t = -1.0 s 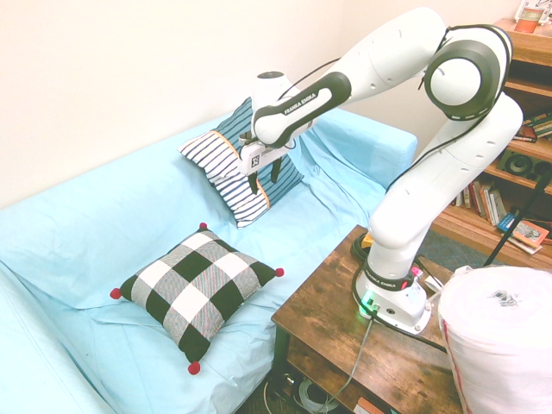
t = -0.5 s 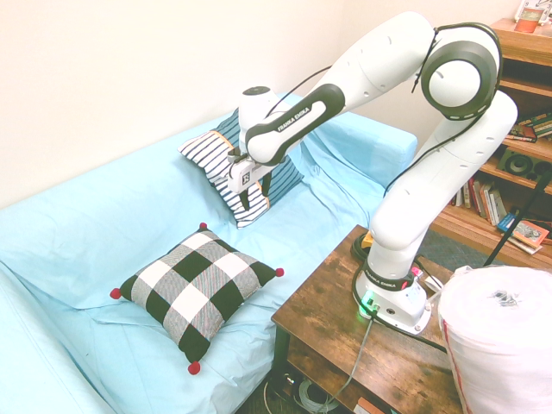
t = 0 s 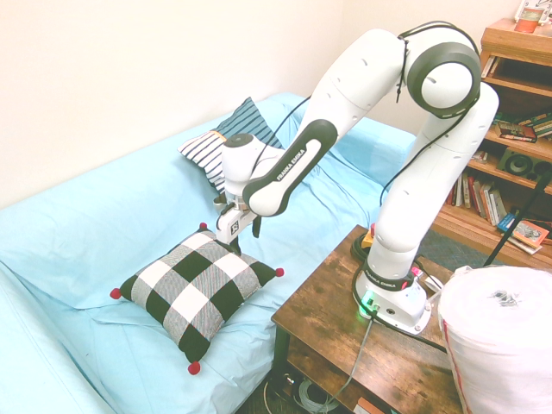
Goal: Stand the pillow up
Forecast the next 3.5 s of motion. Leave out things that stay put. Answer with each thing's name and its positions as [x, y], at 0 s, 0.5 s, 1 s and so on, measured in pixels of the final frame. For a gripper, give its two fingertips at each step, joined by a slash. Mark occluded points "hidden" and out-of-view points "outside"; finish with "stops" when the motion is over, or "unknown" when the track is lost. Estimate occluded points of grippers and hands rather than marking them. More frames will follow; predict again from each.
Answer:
black and white checkered pillow: [196, 289] [196, 289] [196, 289] [186, 284] [169, 264] [146, 241] [135, 234] [135, 235]
robot gripper: [239, 256]/[256, 237] [238, 290]/[255, 269] [237, 324]/[254, 301] [221, 316]/[239, 295] [186, 272]/[205, 253] [144, 220]/[166, 205] [140, 196]/[164, 184] [166, 188]/[188, 178]

